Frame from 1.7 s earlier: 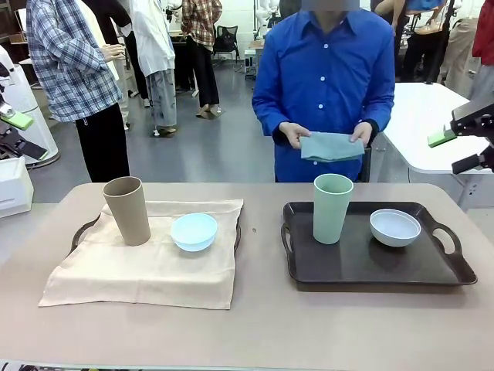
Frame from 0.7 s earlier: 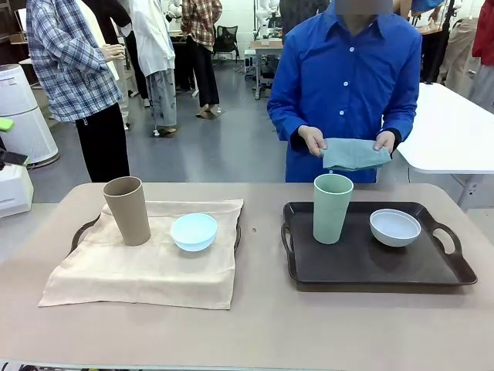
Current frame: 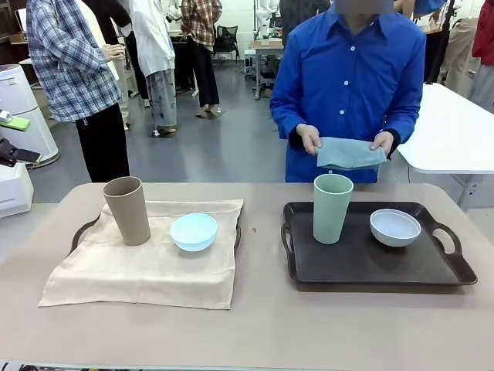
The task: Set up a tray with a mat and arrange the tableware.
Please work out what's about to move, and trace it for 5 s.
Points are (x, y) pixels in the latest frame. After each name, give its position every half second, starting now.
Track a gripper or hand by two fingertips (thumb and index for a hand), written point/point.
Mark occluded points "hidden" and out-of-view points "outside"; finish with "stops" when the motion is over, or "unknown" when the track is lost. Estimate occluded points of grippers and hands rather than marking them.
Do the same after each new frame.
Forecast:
teal cloth mat: (350, 154) (339, 152) (328, 151) (317, 149) (329, 142) (362, 143) (347, 144) (339, 143) (333, 144) (329, 144) (332, 150)
hand on the left: (320, 145)/(319, 152) (310, 143)/(308, 150) (299, 141)/(298, 149) (288, 139)/(288, 147) (299, 137)/(301, 146) (338, 124)/(344, 137) (340, 112)/(346, 127) (337, 111)/(342, 126) (332, 112)/(337, 126) (323, 114)/(330, 127) (308, 117)/(314, 129)
hand on the right: (372, 148)/(378, 154) (361, 145)/(367, 151) (350, 142)/(356, 148) (340, 138)/(345, 145) (344, 124)/(351, 132) (356, 114)/(366, 121) (353, 113)/(360, 120) (348, 115)/(352, 122) (347, 117)/(351, 124) (352, 118)/(354, 125) (367, 119)/(369, 127)
robot's left gripper: (28, 129)/(40, 159) (25, 128)/(37, 158) (25, 127)/(36, 157) (23, 131)/(34, 160) (56, 120)/(64, 140) (133, 122)/(135, 122) (186, 152)/(191, 134) (178, 147)/(184, 129) (201, 141)/(207, 122) (244, 148)/(254, 125) (251, 148)/(261, 125)
robot's right gripper: outside outside outside outside outside outside/(467, 173) (458, 207)/(422, 188) (464, 205)/(428, 184) (461, 205)/(425, 186) (443, 200)/(406, 189) (440, 198)/(404, 188)

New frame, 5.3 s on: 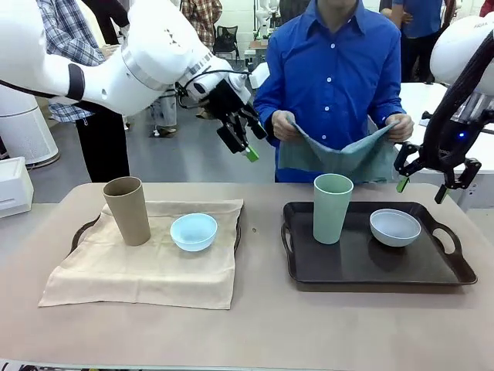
teal cloth mat: (338, 158) (339, 143) (322, 141) (324, 141) (329, 139) (326, 139) (327, 139) (329, 138) (331, 136) (333, 134) (328, 120)
hand on the left: (293, 120)/(298, 131) (287, 117)/(293, 126) (301, 88)/(307, 96) (329, 97)/(334, 105) (328, 99)/(331, 106) (322, 89)/(324, 96) (324, 86)/(325, 93) (313, 86)/(315, 93) (291, 85)/(293, 91) (270, 83)/(272, 90) (257, 61)/(260, 66)
hand on the right: (387, 121)/(389, 131) (400, 116)/(400, 126) (383, 146)/(381, 154) (351, 113)/(352, 119) (342, 101)/(340, 106) (345, 99)/(343, 106) (339, 94)/(339, 100) (350, 90)/(349, 96) (375, 87)/(372, 94) (400, 85)/(396, 92) (408, 61)/(404, 70)
robot's left gripper: (256, 160)/(265, 139) (276, 190)/(275, 171) (277, 194)/(277, 174) (286, 219)/(286, 199) (302, 224)/(301, 203) (309, 212)/(306, 192) (318, 215)/(315, 195) (324, 216)/(322, 196) (331, 224)/(330, 207) stops
robot's right gripper: (436, 202)/(401, 192) (433, 215)/(399, 203) (433, 217)/(399, 205) (441, 230)/(406, 220) (435, 237)/(401, 229) (427, 235)/(394, 227) (425, 229)/(394, 221) (424, 231)/(393, 224) (418, 232)/(394, 227) (406, 232)/(402, 231) (406, 226)/(404, 225)

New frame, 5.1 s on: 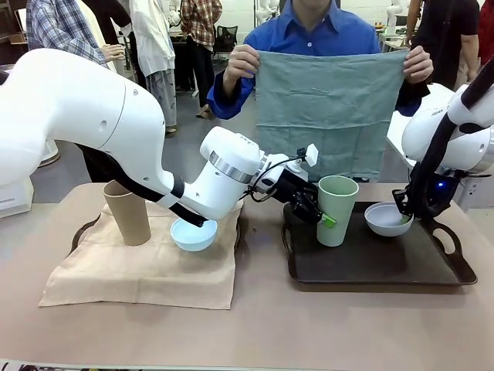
green cup: (337, 211) (336, 199) (336, 168) (337, 149) (338, 146) (338, 147) (338, 147) (338, 147) (338, 147) (338, 147) (335, 155)
pale gray bowl: (389, 219) (391, 216) (418, 189) (442, 167) (446, 160) (447, 158) (447, 158) (447, 158) (447, 158) (447, 158) (440, 166)
teal cloth mat: (326, 115) (323, 126) (330, 147) (351, 177) (368, 211) (377, 244) (379, 257) stops
hand on the left: (256, 53)/(259, 58) (256, 70)/(264, 80) (262, 109)/(266, 116) (272, 163)/(276, 172) (286, 212)/(289, 222) (294, 244)/(288, 260) (285, 223)/(279, 239) (278, 199)/(277, 210) (280, 192)/(278, 199) (278, 175)/(274, 181) (270, 181)/(264, 186)
hand on the right: (408, 54)/(404, 63) (397, 77)/(387, 89) (403, 109)/(401, 118) (431, 164)/(432, 172) (468, 214)/(469, 223) (487, 246)/(490, 252) (453, 226)/(461, 236) (423, 201)/(431, 212) (417, 193)/(420, 199) (378, 173)/(381, 178) (360, 180)/(364, 185)
robot's left gripper: (336, 218)/(335, 216) (333, 217)/(331, 199) (333, 180)/(330, 159) (334, 168)/(331, 145) stops
robot's right gripper: (407, 226)/(404, 225) (407, 226)/(404, 225) (437, 197)/(434, 196) (465, 167)/(462, 167) stops

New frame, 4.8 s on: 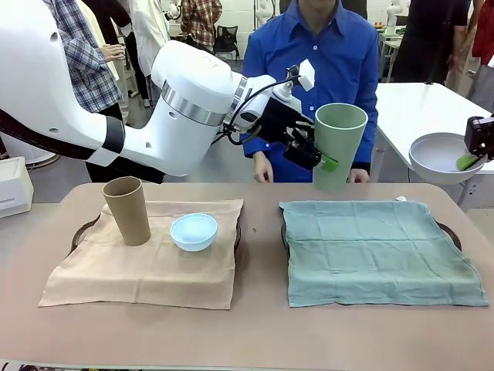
green cup: (338, 147) (331, 167) (328, 188) (328, 202) (331, 204) (335, 213) stops
pale gray bowl: (447, 158) (430, 179) (413, 201) (403, 216) (401, 222) (398, 226) (398, 236) stops
hand on the left: (272, 181)/(265, 185) (268, 182)/(263, 188) outside outside outside outside outside outside outside outside (250, 179)/(245, 186)
hand on the right: (352, 180)/(357, 184) (371, 181)/(375, 186) (372, 183)/(376, 188) (365, 184)/(369, 189) (349, 181)/(353, 188) (345, 181)/(349, 187) stops
robot's left gripper: (334, 166)/(330, 143) (330, 183)/(326, 163) (327, 208)/(323, 189) (327, 220)/(326, 199) (328, 219)/(328, 198) (332, 228)/(332, 207) (330, 232)/(330, 211) (327, 233)/(328, 210) (316, 235)/(315, 214) (296, 228)/(291, 208) (254, 203)/(238, 186)
robot's right gripper: (465, 167)/(462, 166) (448, 186)/(445, 185) (420, 214)/(418, 214) (415, 225)/(413, 224) (414, 227)/(412, 227) (409, 234)/(407, 233) (426, 240)/(400, 233) (425, 241)/(402, 235) (450, 227)/(417, 222) outside/(460, 213) outside

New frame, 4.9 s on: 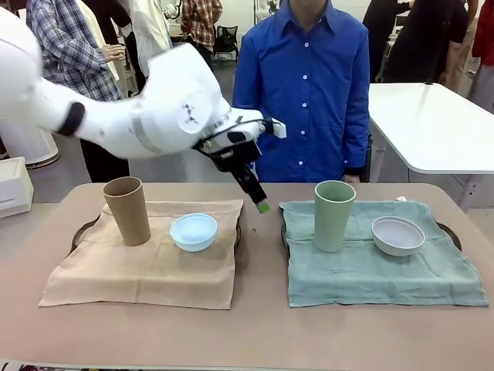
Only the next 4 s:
robot's left gripper: (266, 210)/(253, 192) (231, 185)/(205, 173) (233, 188)/(208, 175) (233, 188)/(208, 175) (226, 180)/(201, 172) (149, 148)/(127, 155) (74, 125)/(66, 148) (34, 132)/(41, 164) (16, 137)/(17, 178)

